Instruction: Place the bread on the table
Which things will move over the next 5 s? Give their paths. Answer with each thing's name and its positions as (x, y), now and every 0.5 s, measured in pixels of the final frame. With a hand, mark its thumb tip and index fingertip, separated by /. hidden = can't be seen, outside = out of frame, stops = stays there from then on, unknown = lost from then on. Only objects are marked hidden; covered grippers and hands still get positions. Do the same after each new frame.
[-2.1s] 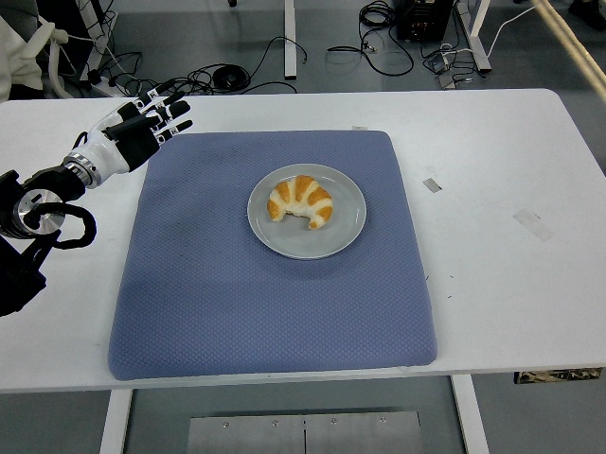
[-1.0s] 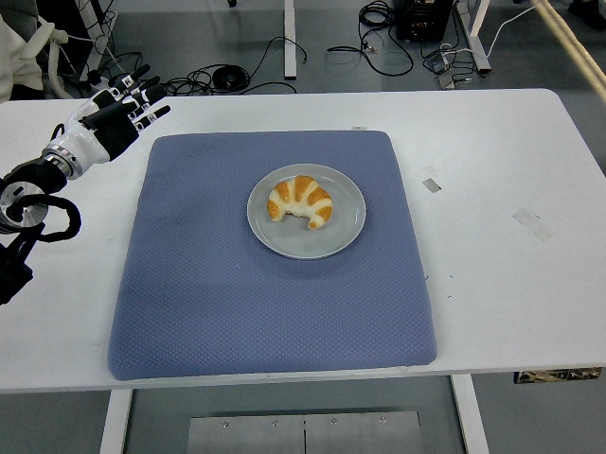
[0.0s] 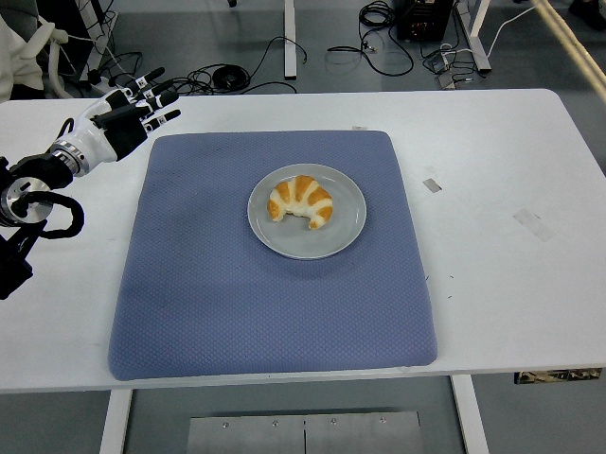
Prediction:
croissant bread: (300, 201) (300, 201) (300, 201) (300, 201) (300, 201) (300, 201) (300, 201) (300, 201) (300, 205) (299, 214) (298, 217)
black and white robot hand: (177, 96)/(163, 70) (159, 84)/(142, 55) (207, 118)/(205, 72) (245, 146)/(256, 93) (289, 175)/(311, 122) (280, 191)/(311, 131) (280, 211)/(311, 153) (283, 220)/(311, 162) (286, 215)/(311, 171) (286, 208)/(307, 180) (284, 210)/(308, 174)

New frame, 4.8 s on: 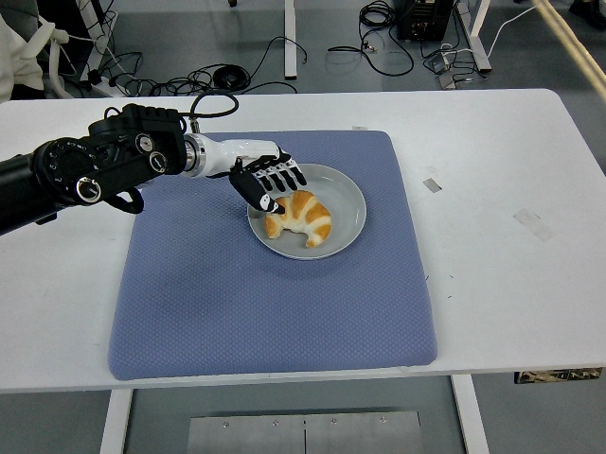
croissant bread: (298, 217) (298, 217) (298, 217) (298, 217) (297, 222) (295, 228) (292, 226) (260, 198) (214, 180) (191, 186) (191, 197)
black and white robot hand: (283, 211)/(305, 184) (285, 210)/(311, 162) (302, 226)/(331, 178) (300, 227)/(328, 186) (300, 219)/(323, 195) (300, 219)/(315, 208) (298, 216)/(309, 208) (265, 188)/(276, 179) (217, 169)/(225, 159) (193, 175)/(200, 164) (192, 185)/(200, 176)

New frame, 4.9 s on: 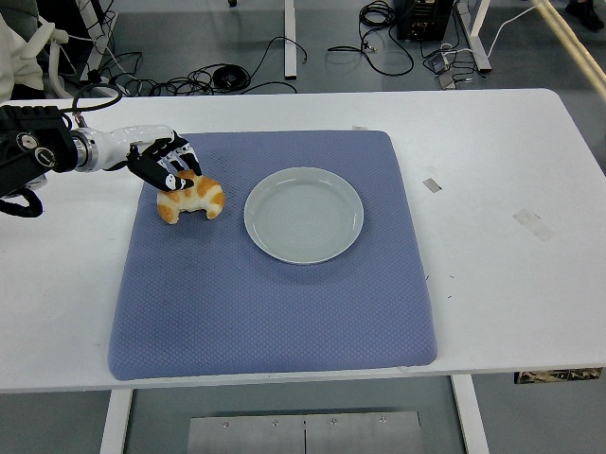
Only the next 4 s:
black and white robot hand: (192, 184)/(200, 174) (191, 193)/(199, 183) (192, 199)/(208, 142) (193, 147)/(191, 93) (187, 98)/(168, 50) (162, 64)/(137, 31) (158, 59)/(132, 34) (178, 67)/(159, 45) (180, 74)/(162, 53)

